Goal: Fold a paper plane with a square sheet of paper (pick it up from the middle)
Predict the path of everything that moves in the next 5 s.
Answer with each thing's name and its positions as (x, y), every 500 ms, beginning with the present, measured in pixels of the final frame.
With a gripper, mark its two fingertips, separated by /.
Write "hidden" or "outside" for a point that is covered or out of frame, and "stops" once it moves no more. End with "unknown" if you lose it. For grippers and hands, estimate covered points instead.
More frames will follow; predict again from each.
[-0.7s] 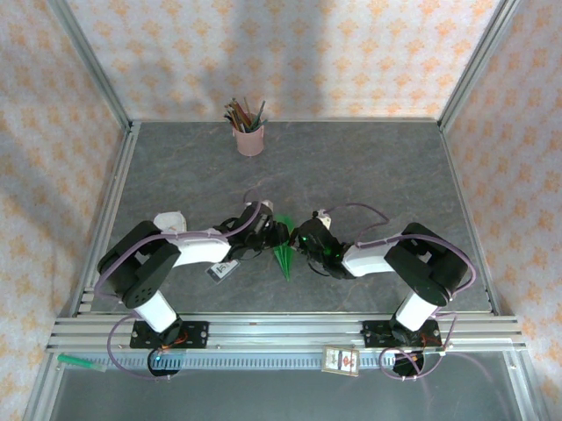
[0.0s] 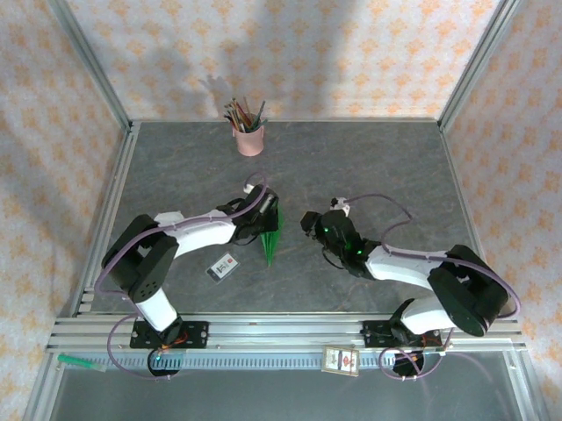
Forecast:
robot's left gripper: (270, 219)/(270, 219) (268, 226)/(274, 226) (270, 226)/(279, 226) (267, 223)/(282, 224) (267, 220)/(284, 221) (268, 207)/(287, 208) (179, 177)/(210, 165) (148, 205)/(178, 193) (154, 199)/(184, 190) stops
robot's right gripper: (305, 216)/(310, 219) (313, 222)/(318, 225) (313, 226)/(318, 229) (314, 226)/(319, 229) (316, 226)/(322, 229) (325, 206)/(335, 209) (370, 171)/(400, 187) (390, 195)/(419, 208) stops

